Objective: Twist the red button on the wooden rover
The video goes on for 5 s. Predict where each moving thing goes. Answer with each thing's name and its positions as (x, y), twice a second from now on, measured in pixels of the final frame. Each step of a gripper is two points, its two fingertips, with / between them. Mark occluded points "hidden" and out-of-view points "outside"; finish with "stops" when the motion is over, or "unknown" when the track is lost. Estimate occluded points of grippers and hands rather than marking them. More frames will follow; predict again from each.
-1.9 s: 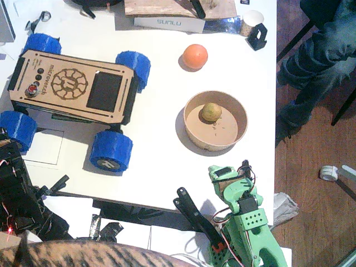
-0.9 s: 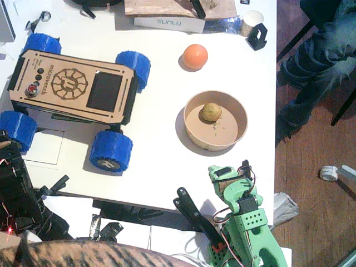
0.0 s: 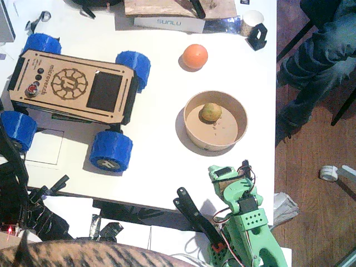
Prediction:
left gripper: outside outside (11, 80)/(20, 78) (12, 80)/(21, 78) (13, 81)/(22, 78) (13, 83)/(23, 78) (14, 85)/(25, 79) (20, 89)/(32, 81) (24, 91)/(36, 82) stops

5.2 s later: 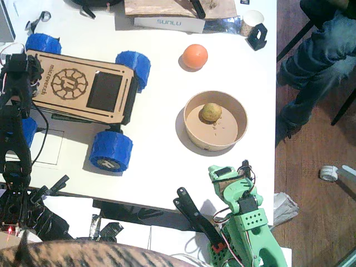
left gripper: (26, 93)/(36, 85) (26, 93)/(36, 85) (27, 93)/(36, 85) (28, 92)/(35, 86) (29, 93)/(34, 85) (31, 93)/(33, 85) (32, 93)/(32, 85) (33, 93)/(31, 85) (35, 94)/(31, 86) (37, 97)/(33, 90) (38, 98)/(33, 91)

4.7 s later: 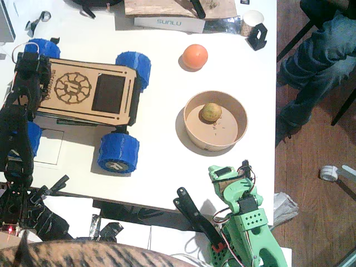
left gripper: (38, 98)/(33, 91) (38, 98)/(33, 91) (38, 98)/(33, 91) (38, 98)/(33, 90) (45, 90)/(39, 80) (43, 84)/(40, 74) (27, 88)/(25, 79) (15, 113)/(16, 107) (9, 143)/(15, 141) (7, 145)/(13, 143) (4, 145)/(10, 144)

